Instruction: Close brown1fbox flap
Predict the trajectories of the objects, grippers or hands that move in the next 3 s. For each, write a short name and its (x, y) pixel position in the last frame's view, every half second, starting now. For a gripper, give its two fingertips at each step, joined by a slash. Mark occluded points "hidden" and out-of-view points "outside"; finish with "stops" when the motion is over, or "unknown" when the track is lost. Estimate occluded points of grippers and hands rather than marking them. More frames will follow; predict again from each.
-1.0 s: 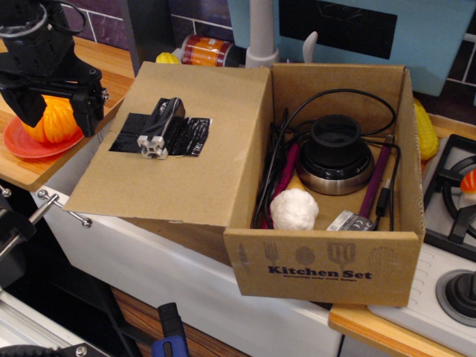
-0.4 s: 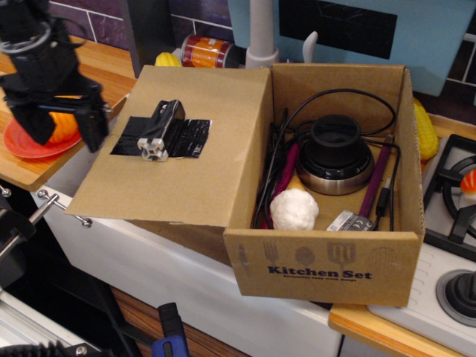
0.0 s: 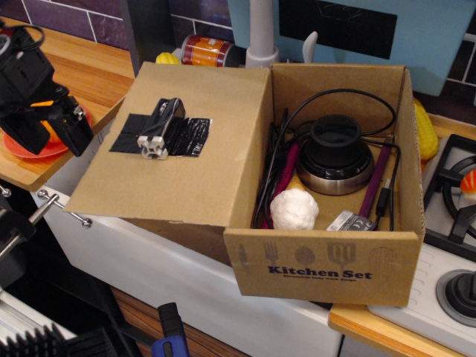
brown cardboard box flap: (173, 145) (174, 146) (179, 137) (182, 111) (216, 106) (258, 106) (283, 106)
black robot gripper: (37, 153)/(79, 155) (64, 160)/(99, 151) (72, 143)/(110, 128) (65, 90)/(113, 78) (122, 70)/(167, 57) (197, 58)/(234, 44) (241, 51)/(274, 36)

